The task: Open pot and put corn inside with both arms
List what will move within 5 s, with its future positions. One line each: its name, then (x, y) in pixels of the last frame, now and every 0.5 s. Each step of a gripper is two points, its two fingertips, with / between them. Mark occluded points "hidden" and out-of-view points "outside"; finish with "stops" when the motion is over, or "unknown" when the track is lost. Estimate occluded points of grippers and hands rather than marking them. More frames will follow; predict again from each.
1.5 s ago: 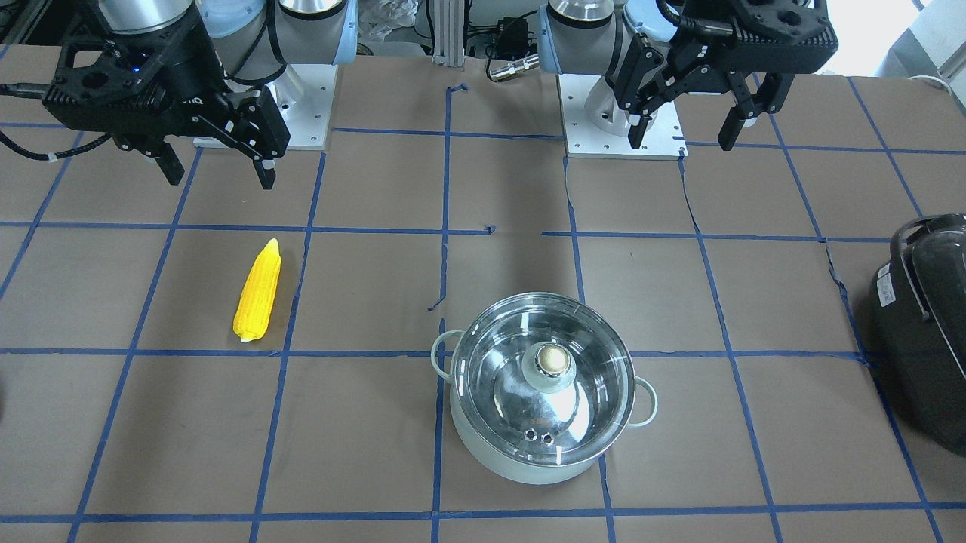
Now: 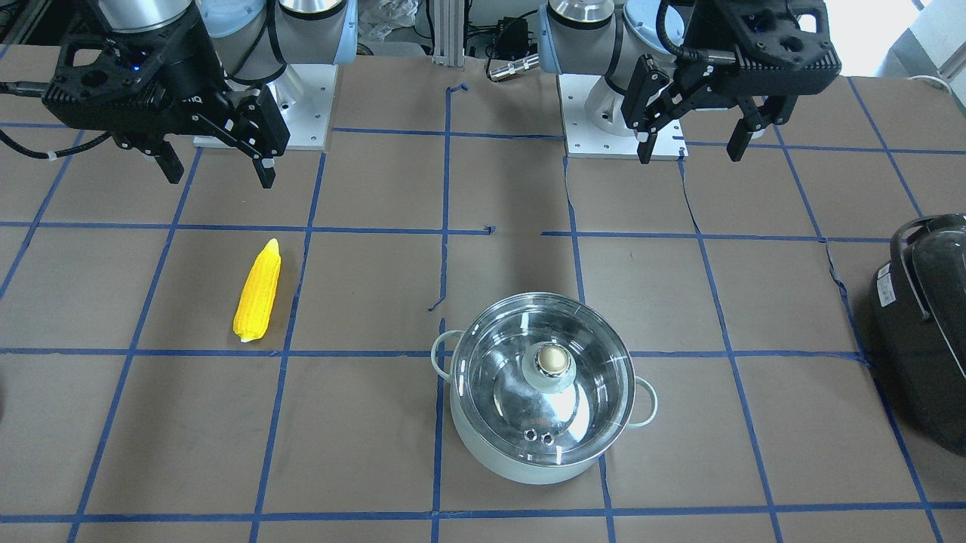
glass pot lid: (543, 377) (543, 377) (543, 377) (543, 377) (543, 377) (543, 377) (543, 377) (542, 376) (541, 376) (603, 378) (676, 380)
robot's left gripper: (728, 157)/(646, 160) (721, 169)/(640, 172) (668, 262)/(593, 265) (599, 322)/(531, 332) (584, 362)/(519, 373) (579, 373)/(518, 378) (579, 365)/(520, 369) (568, 367)/(523, 370) (563, 365)/(528, 368) (582, 351)/(545, 352) (700, 357)/(661, 357)

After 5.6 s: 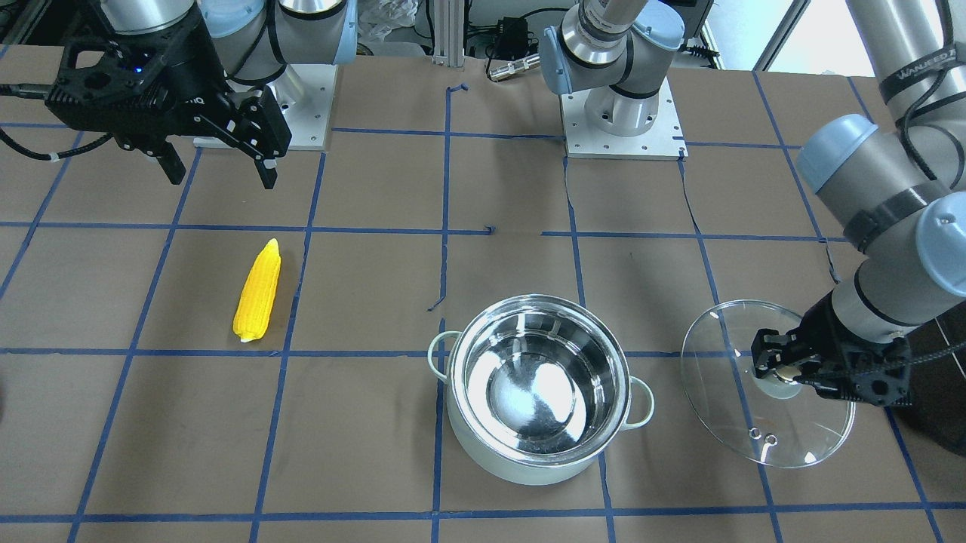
glass pot lid: (767, 383) (757, 385) (748, 386) (739, 388) stops
robot's left gripper: (793, 376)/(758, 373) (773, 379)/(742, 376) (769, 380)/(733, 376) (803, 367)/(741, 360) (741, 305)/(667, 303) (716, 211)/(636, 209) (719, 185)/(640, 182) (727, 191)/(649, 189) stops
robot's right gripper: (268, 183)/(184, 178) (268, 182)/(184, 178) (271, 184)/(188, 180) (271, 188)/(189, 183) (273, 198)/(192, 193) (288, 245)/(215, 240) (271, 303)/(212, 297) (276, 306)/(223, 301) (283, 298)/(237, 294) (274, 298)/(250, 296) (265, 308)/(240, 306)

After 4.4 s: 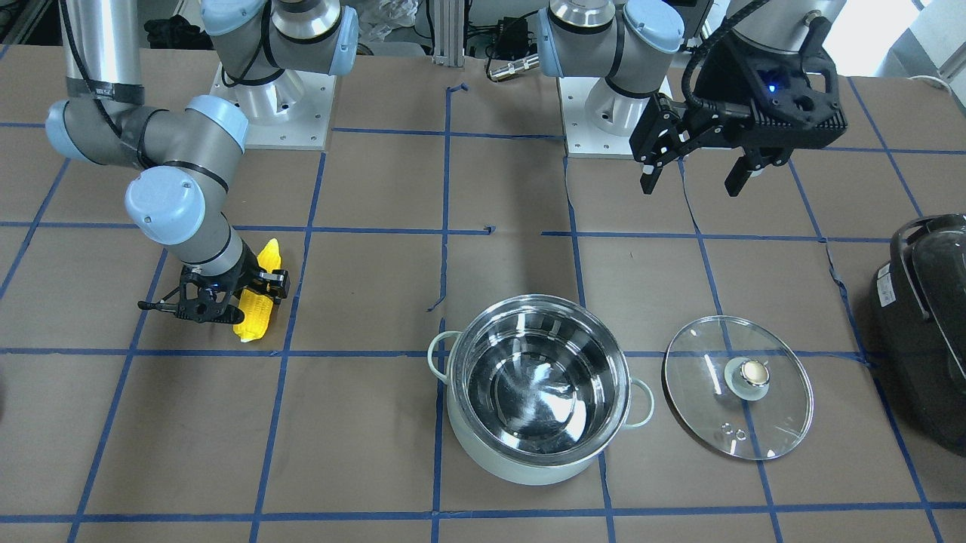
yellow corn cob: (258, 291) (265, 301) (273, 311) (280, 320) (366, 333) (448, 348) (490, 366) (531, 384) (544, 391) stops
robot's right gripper: (276, 298)/(247, 295) (269, 304)/(245, 301) (265, 314)/(239, 311) (294, 325)/(270, 323) (383, 338)/(358, 335) (492, 352)/(467, 350) (539, 381)/(514, 380) (552, 387)/(528, 386) (559, 378)/(514, 376) (527, 313)/(458, 311) (396, 246)/(317, 242)

